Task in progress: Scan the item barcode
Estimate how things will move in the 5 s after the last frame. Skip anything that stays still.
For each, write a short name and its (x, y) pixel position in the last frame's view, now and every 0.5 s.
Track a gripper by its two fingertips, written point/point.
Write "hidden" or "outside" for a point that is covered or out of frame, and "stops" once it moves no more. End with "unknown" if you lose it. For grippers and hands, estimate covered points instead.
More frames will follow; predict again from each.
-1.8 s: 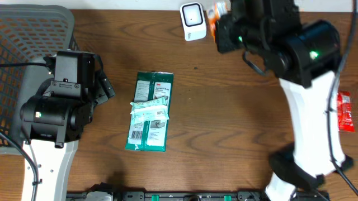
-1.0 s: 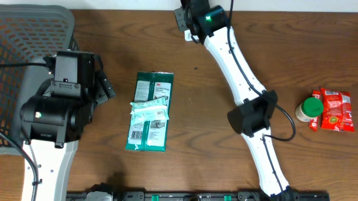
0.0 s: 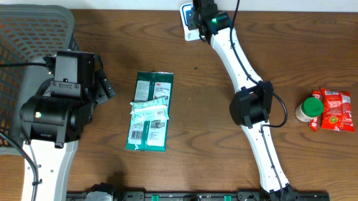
small orange box: hidden hidden (280, 34) (302, 70) hidden hidden (302, 97) (298, 101) stops
robot's right gripper: (197, 16)/(199, 15) (233, 13)/(235, 12) (279, 30)/(282, 30) (304, 71)/(307, 72) (305, 80)/(307, 81) (306, 92)/(308, 93) (303, 95)/(306, 95) (295, 92)/(310, 97) (286, 87)/(305, 91) (256, 81)/(273, 85) (226, 86)/(241, 86)

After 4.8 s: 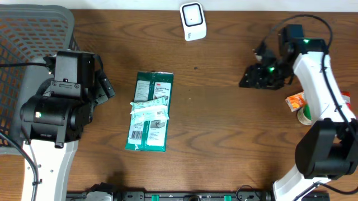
robot's right gripper: (239, 85)/(253, 86) (192, 90)/(213, 85) (151, 120)/(170, 111) (141, 103)/(163, 91) (149, 118)/(161, 103) (143, 112)/(154, 95) (141, 111)/(152, 93) (152, 127)/(163, 110) (142, 115)/(155, 94) (140, 113)/(151, 95) (146, 119)/(157, 103)

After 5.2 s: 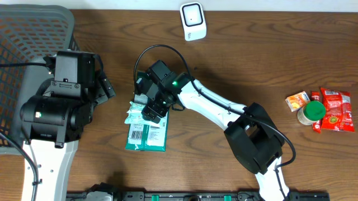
pale mint wipes packet: (145, 114) (144, 116) (143, 118) (143, 119) (144, 117) (148, 112) (197, 99) (218, 101) stops
robot's left gripper: (67, 92)/(101, 80) (67, 92)/(101, 80) (67, 92)/(101, 80) (67, 92)/(101, 80) (67, 92)/(101, 80) (67, 92)/(101, 80) (67, 92)/(101, 80) (67, 92)/(101, 80) (67, 90)/(101, 78) (76, 87)/(105, 76) (146, 82)/(154, 81)
robot's right gripper: (144, 118)/(155, 100) (147, 132)/(155, 119) (144, 117)/(155, 105) (139, 119)/(150, 106) (144, 115)/(145, 114) (150, 108)/(150, 108) (198, 91)/(198, 91) (214, 101)/(214, 101) (224, 85)/(225, 85) (215, 91)/(217, 91) (227, 81)/(238, 81)

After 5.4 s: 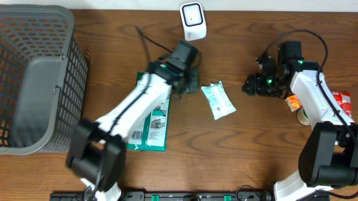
pale mint wipes packet: (218, 100) (218, 100) (218, 100) (218, 100) (218, 101) (217, 102) (216, 103) (214, 105) (215, 102) (215, 104) (210, 106)
robot's left gripper: (193, 83)/(195, 83) (208, 93)/(210, 94) (208, 95)/(209, 95) (207, 96)/(208, 97) (207, 96)/(208, 97) (207, 96)/(208, 97) (204, 96)/(209, 97) (202, 95)/(207, 96) (202, 95)/(207, 96) (200, 93)/(207, 94) (197, 93)/(202, 93)
robot's right gripper: (243, 90)/(255, 91) (233, 94)/(244, 95) (229, 93)/(238, 93) (223, 100)/(229, 100) (219, 99)/(223, 100) (218, 95)/(223, 94) (215, 101)/(218, 101) (209, 106)/(213, 106) (213, 105)/(214, 105) (212, 107)/(213, 107) (207, 110)/(210, 110)

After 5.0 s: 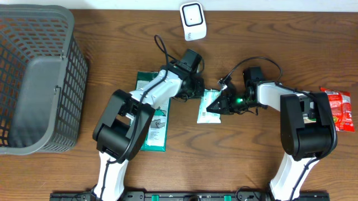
pale mint wipes packet: (210, 106) (209, 106) (210, 104) (211, 103) (211, 107) (209, 97) (210, 92) (210, 88) stops
robot's left gripper: (197, 93)/(202, 93) (196, 95)/(197, 95) (200, 100)/(201, 100) (201, 101)/(201, 101) (193, 97)/(194, 97) (178, 86)/(192, 84) (193, 79)/(202, 78) (197, 79)/(200, 79) (200, 77)/(203, 77) (203, 78)/(204, 78) (205, 79)/(206, 79)
robot's right gripper: (207, 110)/(210, 110) (205, 107)/(209, 108) (206, 103)/(210, 104) (208, 99)/(211, 99) (209, 105)/(209, 105) (208, 93)/(208, 93) (208, 86)/(208, 86) (207, 85)/(207, 85) (207, 85)/(208, 85) (207, 83)/(208, 83) (218, 80)/(217, 80)

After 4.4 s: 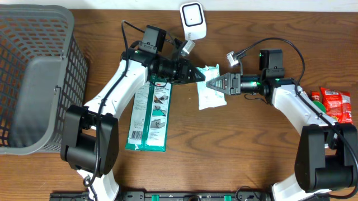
pale mint wipes packet: (211, 87) (211, 87) (211, 87) (211, 88) (209, 92) (207, 99) (203, 101) (202, 102) (202, 102) (201, 101) (217, 92)
robot's left gripper: (203, 77)/(204, 77) (205, 79)/(206, 79) (205, 79)/(206, 79) (203, 78)/(203, 78) (201, 82)/(202, 82) (199, 90)/(200, 89) (194, 90)/(195, 90) (195, 92)/(195, 91) (194, 92)/(194, 92) (191, 88)/(199, 87) (149, 70)/(168, 70)
robot's right gripper: (207, 84)/(208, 85) (216, 79)/(216, 79) (216, 82)/(216, 82) (216, 86)/(215, 87) (215, 88)/(214, 88) (210, 95)/(210, 96) (207, 98)/(207, 98) (202, 100)/(202, 100) (202, 97)/(202, 96) (202, 96)/(202, 96) (217, 90)/(218, 90)

